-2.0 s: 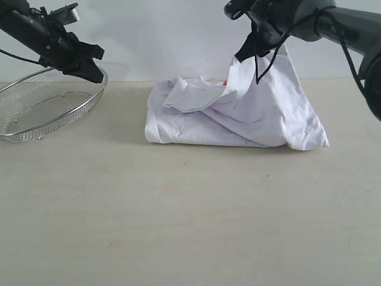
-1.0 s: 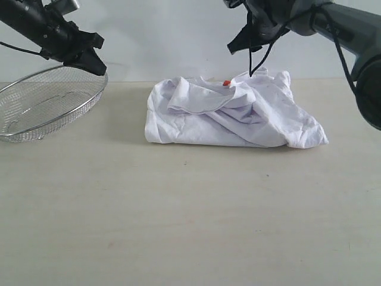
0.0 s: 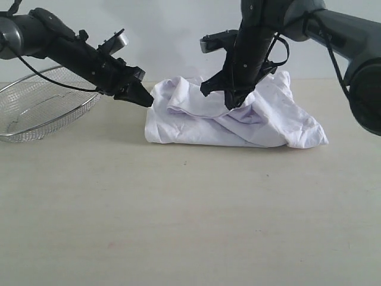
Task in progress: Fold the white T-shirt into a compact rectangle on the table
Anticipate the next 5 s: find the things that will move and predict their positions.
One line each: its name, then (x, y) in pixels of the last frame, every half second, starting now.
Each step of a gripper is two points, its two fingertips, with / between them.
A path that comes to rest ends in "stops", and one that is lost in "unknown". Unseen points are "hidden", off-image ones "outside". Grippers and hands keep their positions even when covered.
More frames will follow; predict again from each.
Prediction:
white T-shirt: (232, 114) (232, 114) (232, 114) (232, 114) (233, 117) (234, 120) (233, 122) (233, 122) (230, 132) (225, 160) (225, 180)
robot's left gripper: (152, 103)/(153, 103) (157, 115)/(159, 115) (164, 113)/(165, 113) (161, 127)/(163, 127) (158, 133)/(159, 133) (156, 145)/(157, 145) (149, 144)/(150, 144) (172, 135)/(173, 135) (158, 148)/(160, 148) (130, 208)/(131, 209) (119, 219)/(121, 220)
robot's right gripper: (227, 104)/(227, 104) (230, 119)/(230, 118) (226, 127)/(226, 127) (241, 124)/(241, 124) (252, 133)/(253, 133) (257, 150)/(258, 150) (253, 128)/(253, 127) (270, 122)/(270, 122) (274, 146)/(274, 146) (284, 189)/(284, 189) (303, 206)/(303, 206)

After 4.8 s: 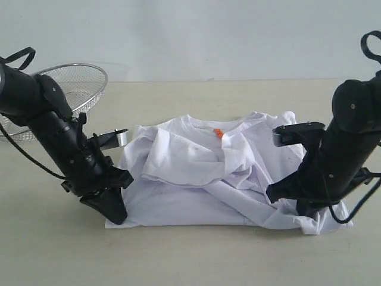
robot's left gripper: (121, 223)/(122, 223) (134, 168)/(135, 168) (137, 186)/(138, 186) stops
robot's right gripper: (299, 213)/(299, 213) (294, 149)/(294, 149) (259, 103)/(281, 95) (261, 117)/(275, 106) (259, 120)/(269, 106) (250, 127)/(261, 107) (249, 125)/(252, 120) (252, 101)/(252, 100) (282, 100)/(283, 100) (309, 89)/(309, 89) (302, 78)/(315, 71)

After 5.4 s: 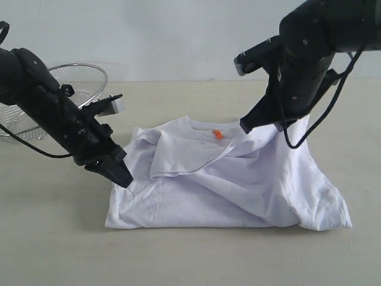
white T-shirt: (227, 179) (227, 180) (226, 180) (226, 180) (226, 180) (226, 180) (225, 178) (222, 173) stops
robot's left gripper: (130, 186)/(131, 186) (138, 162)/(138, 164) (137, 175)/(137, 177) (146, 155)/(146, 158) (138, 150)/(151, 183) (154, 157)/(166, 189) (169, 153)/(173, 168) (154, 93)/(155, 95) (145, 85)/(151, 95) (121, 75)/(126, 80) (141, 147)/(143, 148)
robot's right gripper: (279, 130)/(279, 130) (274, 160)/(275, 159) (275, 157)/(276, 157) (274, 156)/(274, 155) (272, 153)/(272, 153) (271, 152)/(271, 152) (276, 157)/(276, 156) (276, 157)/(276, 157) (278, 158)/(278, 158) (294, 137)/(295, 137) (309, 124)/(309, 124)

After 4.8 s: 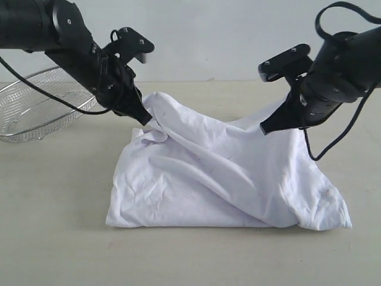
robot's left gripper: (140, 113)/(141, 115) (137, 179)/(139, 180) (128, 191)/(130, 192) (102, 206)/(104, 207) (105, 166)/(106, 167) (147, 141)/(149, 142) (129, 144)/(130, 144) (129, 120)/(130, 121) (96, 166)/(98, 167) (89, 150)/(89, 149) (89, 175)/(103, 164)
robot's right gripper: (296, 122)/(297, 122) (293, 148)/(293, 147) (294, 174)/(295, 174) (303, 177)/(304, 177) (305, 172)/(305, 172) (318, 150)/(318, 150) (335, 154)/(335, 154) (328, 166)/(328, 166) (339, 196)/(340, 195) (351, 201)/(351, 201) (329, 191)/(358, 196)

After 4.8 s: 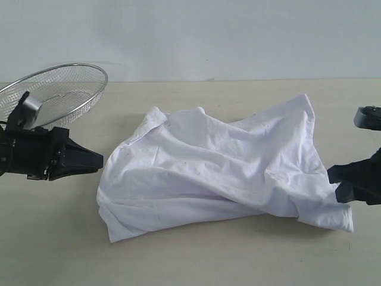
white T-shirt: (221, 170) (221, 170) (221, 170) (221, 170) (222, 170) (223, 170) (227, 168) (229, 171) (231, 178) stops
robot's left gripper: (97, 167)/(102, 163) (81, 184)/(98, 172) (89, 193)/(106, 179) (91, 197)/(108, 182) (103, 198)/(120, 182) (120, 178)/(122, 177) (118, 162)/(119, 161) (121, 164)/(122, 163) (101, 200)/(103, 199) (117, 146)/(119, 145) (116, 200)/(118, 200)
robot's right gripper: (333, 197)/(361, 200) (331, 186)/(356, 191) (331, 183)/(356, 189) (313, 188)/(336, 194) (310, 188)/(333, 194) (317, 192)/(318, 192) (315, 161)/(316, 161) (333, 167)/(334, 167) (337, 179)/(343, 180) (336, 140)/(337, 140) (305, 150)/(305, 150)

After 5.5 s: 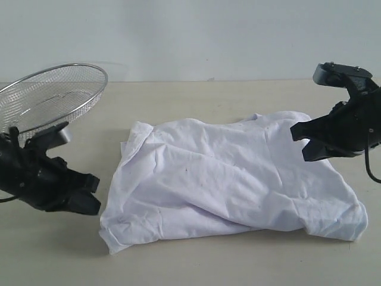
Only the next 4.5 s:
white T-shirt: (231, 179) (231, 179) (230, 179) (230, 179) (230, 179) (231, 177) (234, 174) (237, 171) stops
robot's left gripper: (96, 212)/(98, 211) (122, 130)/(123, 130) (151, 144)/(152, 144) (120, 150)/(121, 150) (152, 196)/(153, 197) (143, 245)/(145, 246) (122, 248)/(124, 249) (152, 187)/(153, 188) (171, 213)/(173, 214) (174, 246)/(175, 247)
robot's right gripper: (303, 156)/(303, 156) (286, 168)/(286, 168) (280, 153)/(281, 153) (279, 158)/(279, 158) (287, 190)/(288, 190) (291, 197)/(291, 197) (313, 165)/(313, 165) (297, 139)/(297, 139) (277, 115)/(277, 115) (273, 106)/(273, 106)

